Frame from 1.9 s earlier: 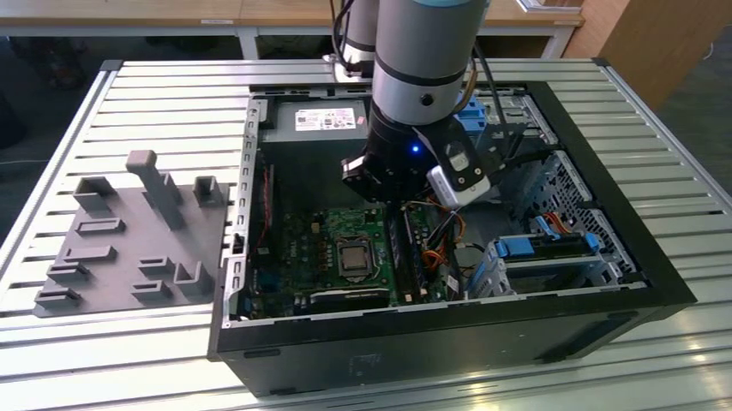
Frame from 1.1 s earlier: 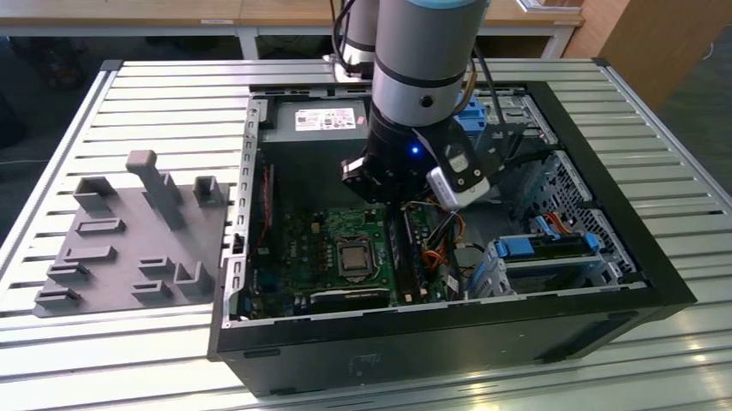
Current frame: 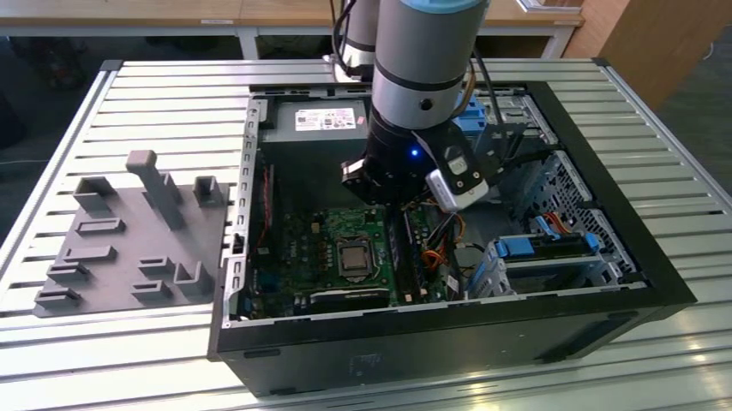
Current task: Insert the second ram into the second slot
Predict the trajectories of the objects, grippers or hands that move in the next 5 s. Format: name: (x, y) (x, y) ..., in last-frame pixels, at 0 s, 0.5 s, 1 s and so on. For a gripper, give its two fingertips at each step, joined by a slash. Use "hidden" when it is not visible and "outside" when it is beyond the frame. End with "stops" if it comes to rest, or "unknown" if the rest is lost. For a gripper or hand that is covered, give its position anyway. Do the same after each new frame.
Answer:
RAM stick: (406, 234) (406, 237) (406, 239) (406, 241) (405, 242) (405, 243) (407, 244) (408, 245) stops
black robot gripper: (400, 228)/(409, 228) (400, 231)/(409, 231) (400, 233)/(409, 233) (400, 235)/(409, 235) (399, 236)/(409, 236) (399, 238)/(409, 238) (401, 238)/(410, 238) (403, 239)/(412, 239) stops

